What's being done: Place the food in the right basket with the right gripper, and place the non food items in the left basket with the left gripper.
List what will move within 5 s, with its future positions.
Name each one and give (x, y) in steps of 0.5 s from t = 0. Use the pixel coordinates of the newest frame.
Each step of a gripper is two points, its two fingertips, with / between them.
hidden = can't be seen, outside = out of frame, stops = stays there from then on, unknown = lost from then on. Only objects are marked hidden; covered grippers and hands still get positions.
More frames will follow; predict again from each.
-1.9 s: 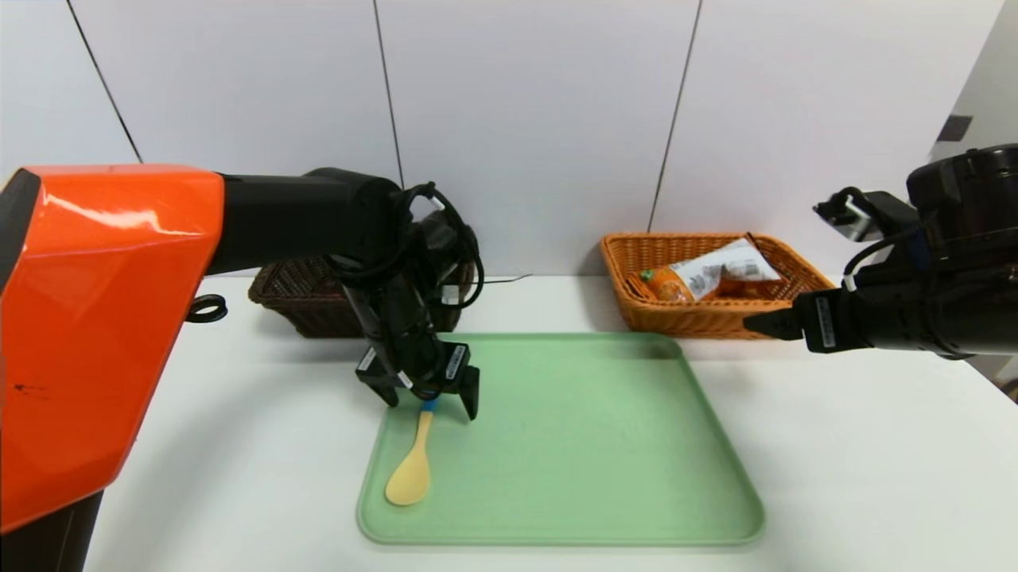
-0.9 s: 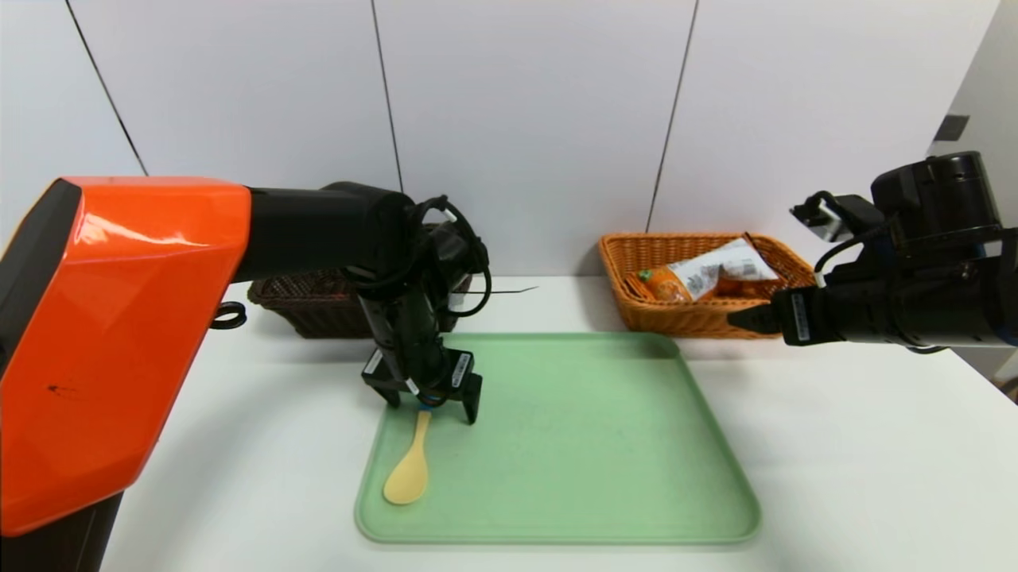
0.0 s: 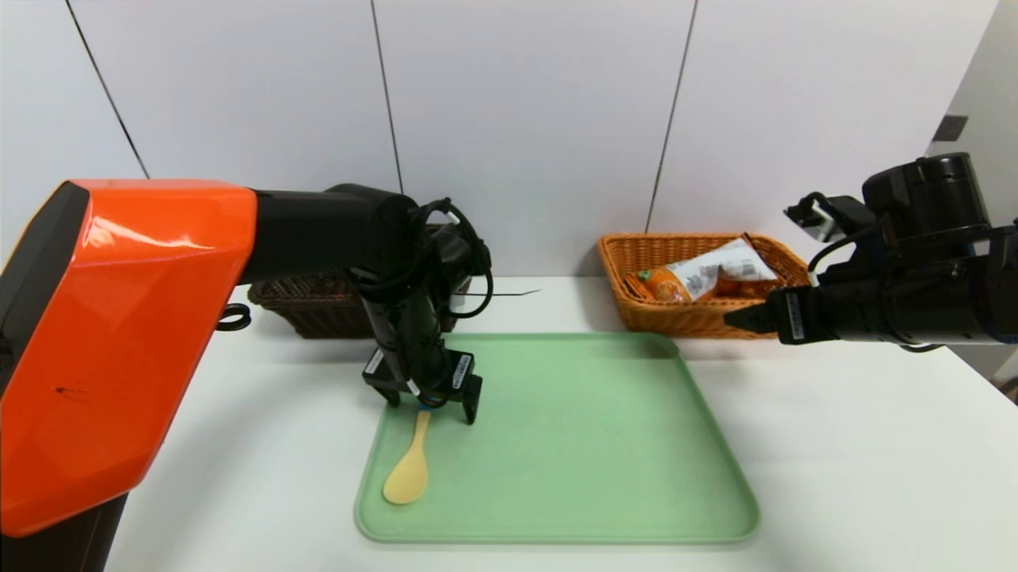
robot's left gripper: (381, 398)/(452, 415) (380, 399)/(451, 418) (377, 397)/(449, 417) (373, 395)/(446, 414) (376, 385)/(450, 404) (371, 368)/(449, 385) (379, 372)/(460, 388) (385, 388)/(467, 405) (389, 398)/(471, 414) (398, 406)/(478, 421) (395, 410)/(474, 424)
robot's right gripper: (731, 309)/(805, 297) (731, 310)/(805, 298) (730, 312)/(804, 300) (727, 313)/(800, 300) (727, 313)/(800, 300) (727, 314)/(800, 301) (728, 318)/(801, 305) (730, 322)/(803, 310) (733, 323)/(807, 311) stops

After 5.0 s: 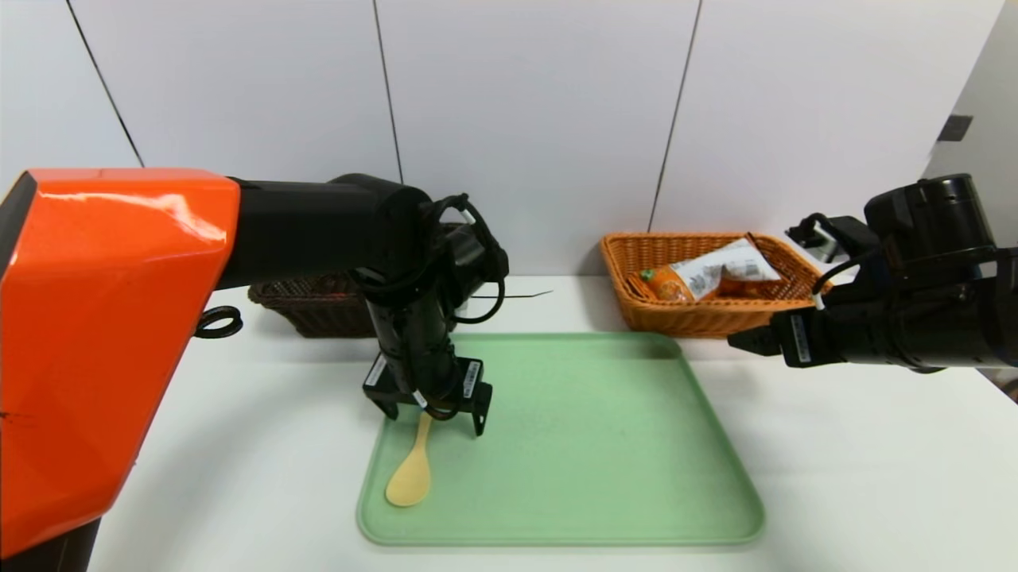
wooden spoon with blue handle: (417, 451) (417, 451) (418, 450) (419, 449) (434, 432) (470, 378) (506, 246) (457, 191) (399, 225) (381, 243) (372, 257)
robot's left gripper: (395, 410)/(474, 424) (398, 410)/(476, 424) (413, 416)/(456, 423) (428, 417)/(432, 418) (438, 408)/(442, 408) (490, 364)/(495, 365) (513, 232)/(517, 232) (455, 175)/(458, 173) (383, 214)/(386, 212) (366, 233)/(368, 231) (362, 242)/(366, 239)

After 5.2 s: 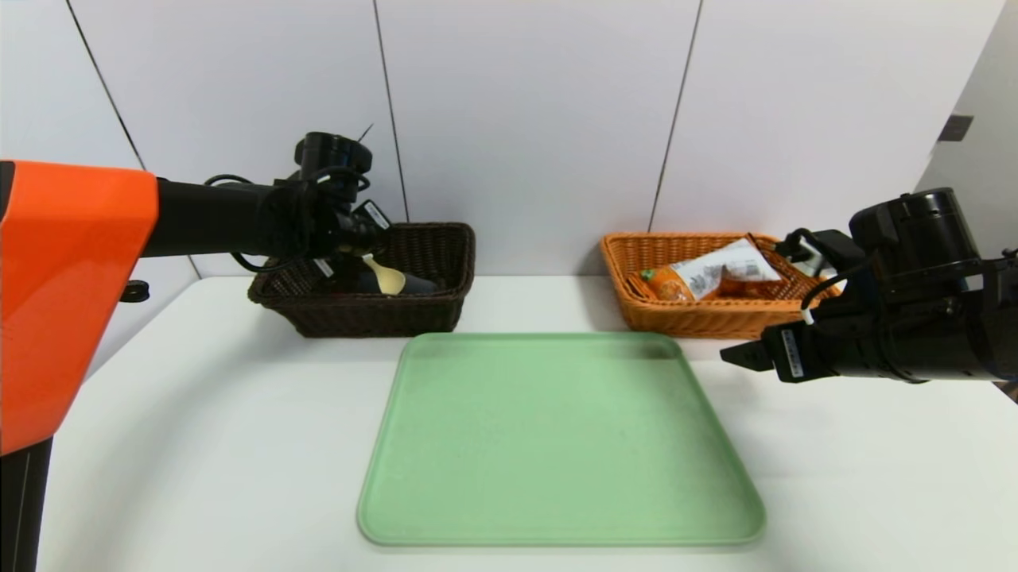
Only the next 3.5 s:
wooden spoon with blue handle: (369, 262) (382, 278) stops
robot's left gripper: (357, 250)/(373, 237) (338, 245)/(376, 216) (284, 224)/(354, 212) (220, 286)/(306, 302) outside/(114, 373) outside outside outside
robot's right gripper: (726, 344)/(799, 328) (726, 343)/(799, 327) (728, 310)/(801, 296) (724, 240)/(795, 227) (794, 268)/(881, 249) (943, 334)/outside outside outside

